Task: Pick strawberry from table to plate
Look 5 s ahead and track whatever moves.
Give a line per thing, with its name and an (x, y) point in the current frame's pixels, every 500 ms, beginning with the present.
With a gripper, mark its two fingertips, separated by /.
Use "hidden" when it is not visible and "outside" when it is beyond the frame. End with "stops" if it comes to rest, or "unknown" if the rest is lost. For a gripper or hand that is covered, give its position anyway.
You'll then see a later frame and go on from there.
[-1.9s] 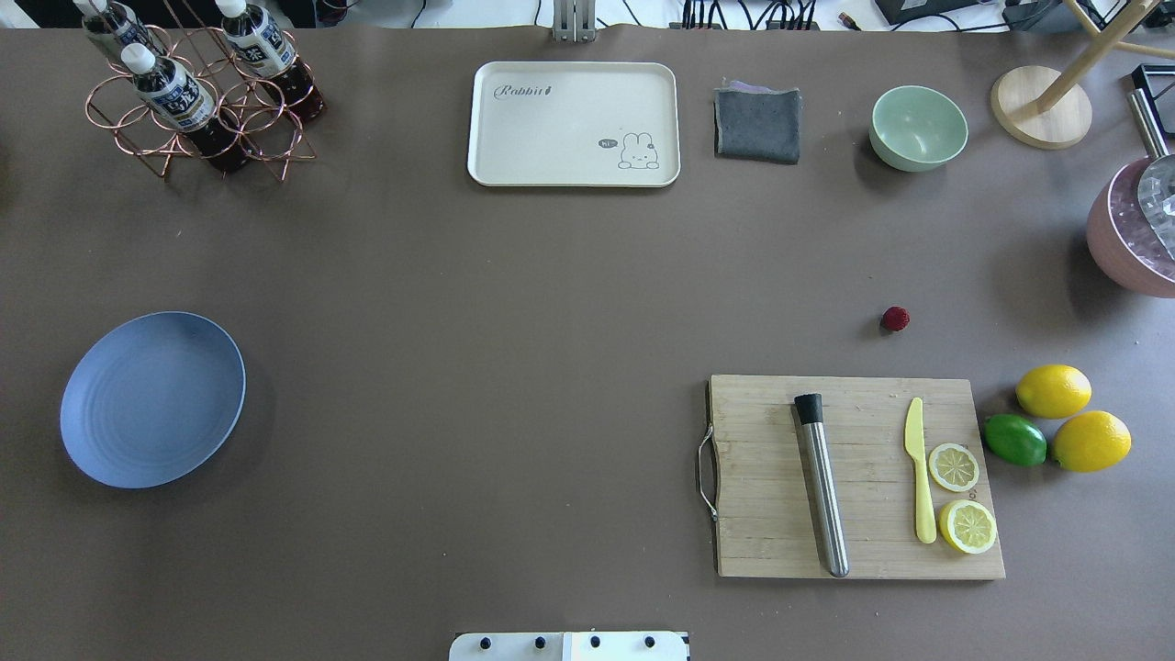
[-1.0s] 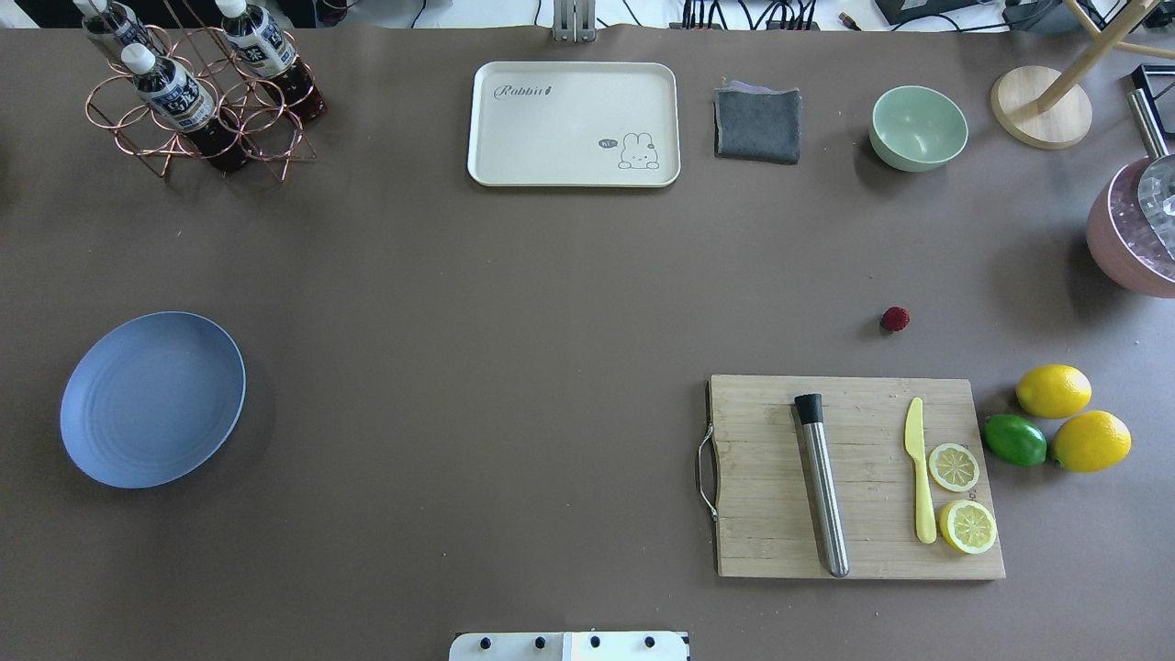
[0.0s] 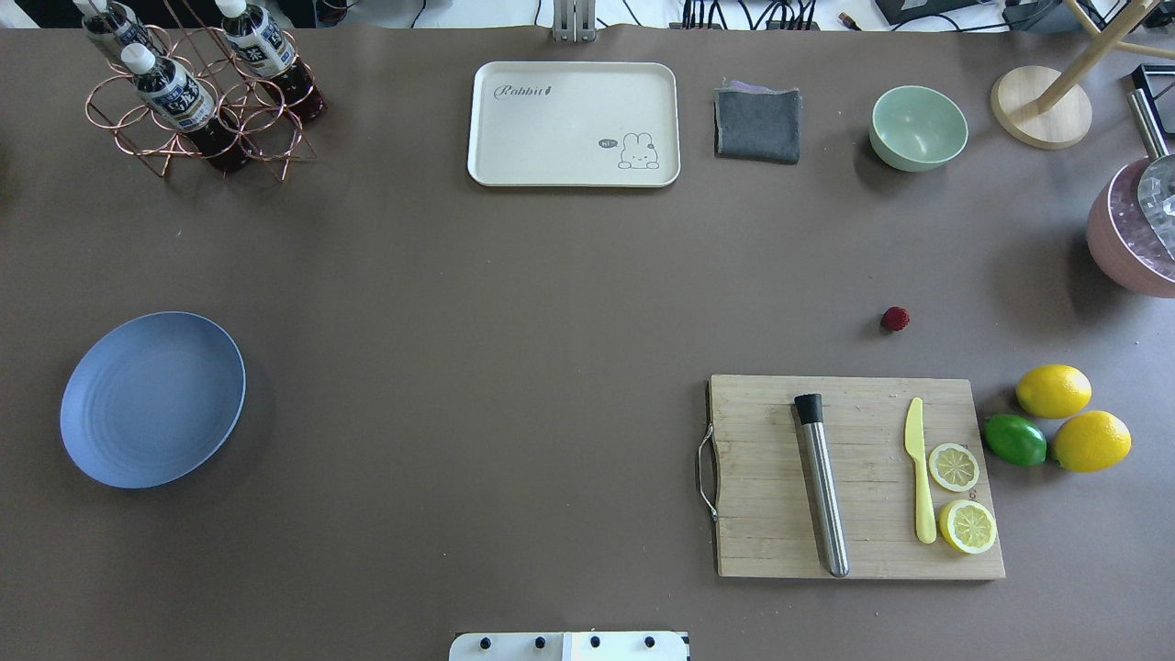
blue plate: (152, 398) (152, 398) (152, 398) (152, 398) (154, 399) (166, 406) (214, 369) (371, 326) (526, 336) (580, 348) (584, 349)
robot's left gripper: outside outside outside/(19, 258) (43, 314)/(91, 339) (42, 359)/(82, 381) (77, 376)/(81, 379) (127, 347)/(128, 348) (277, 294)/(279, 295) (447, 336)/(450, 336) (492, 344)/(506, 346) (404, 286)/(459, 297)
robot's right gripper: outside outside (1173, 236)/outside (1154, 241)/outside (1151, 243)/outside (1151, 243)/outside (1150, 243)/outside (1147, 246)/outside (1144, 249)/outside (1135, 251)/outside (1061, 240)/(1131, 237)

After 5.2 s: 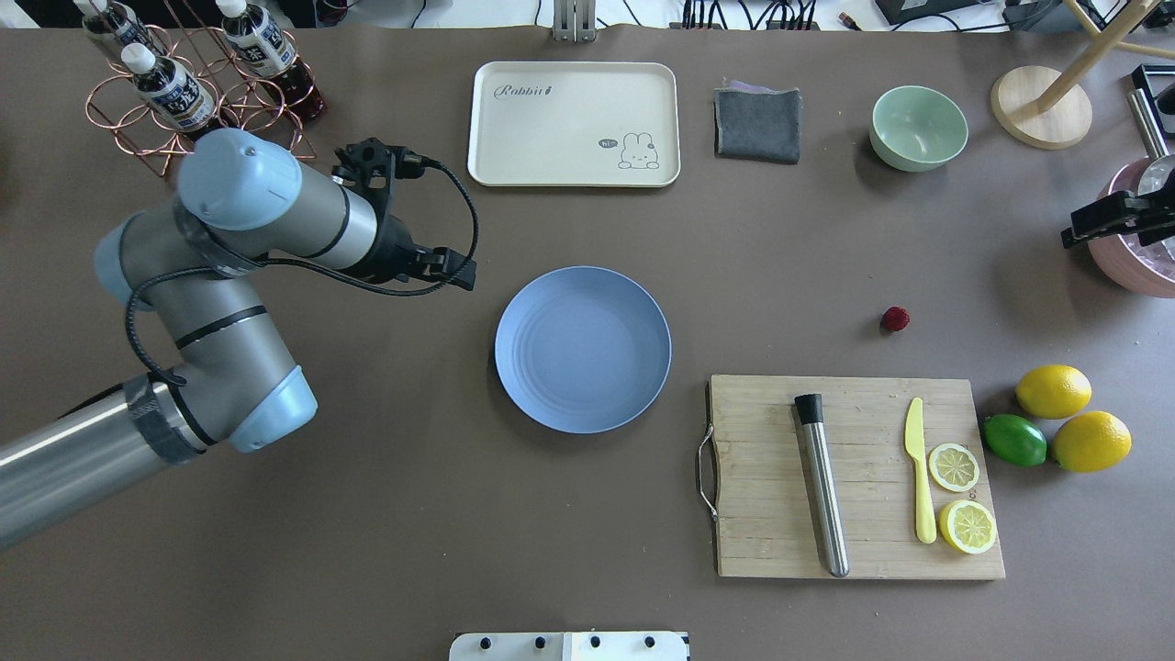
red strawberry: (894, 319) (894, 319) (894, 319) (894, 319) (894, 319) (891, 319) (865, 309) (770, 298) (670, 307) (614, 322) (596, 329)
robot's left gripper: (346, 263)/(407, 281) (72, 193)/(128, 231) outside outside outside outside outside stops
robot's right gripper: (1020, 241)/(1090, 240) (906, 249)/(975, 253) (863, 257)/(932, 261) (860, 281)/(927, 283) (862, 298)/(922, 300) (863, 314)/(912, 314) (855, 308)/(878, 309) (755, 282)/(777, 290) (636, 305)/(659, 315) (577, 325)/(598, 336) (568, 324)/(597, 340)

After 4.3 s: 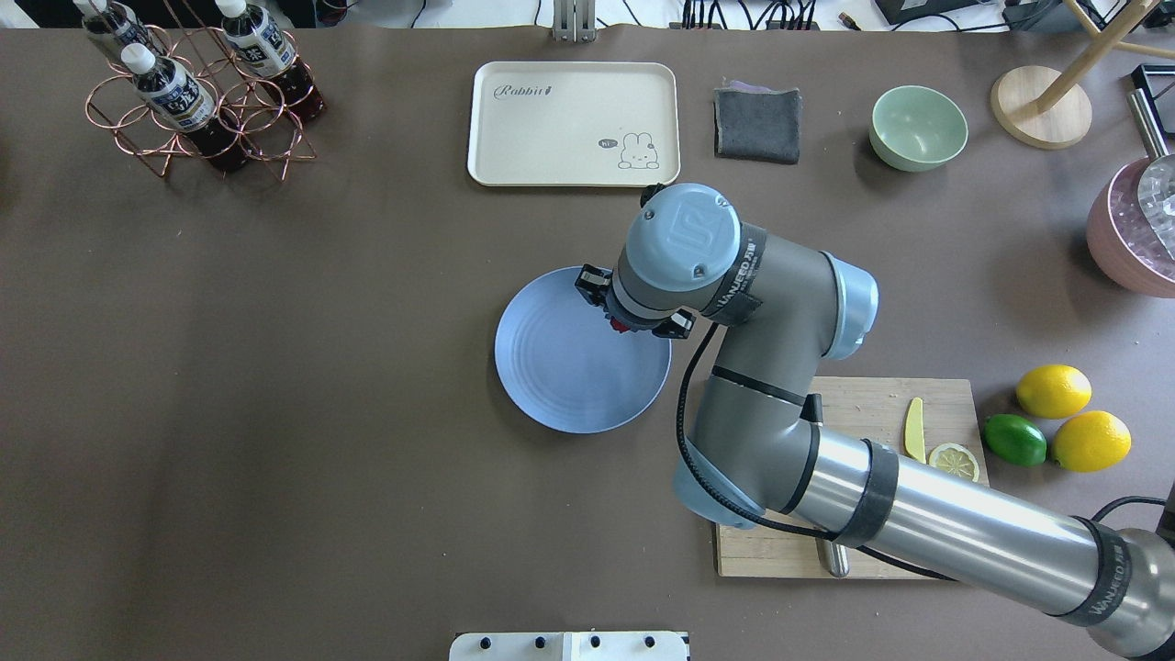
red strawberry: (621, 319) (602, 327) (584, 334) (575, 338) stops
robot's right gripper: (589, 320)/(611, 330) (571, 327)/(595, 340) (557, 303)/(612, 335) (623, 244)/(688, 277) (817, 203)/(892, 212) (1070, 210)/(1150, 199) outside outside outside stops

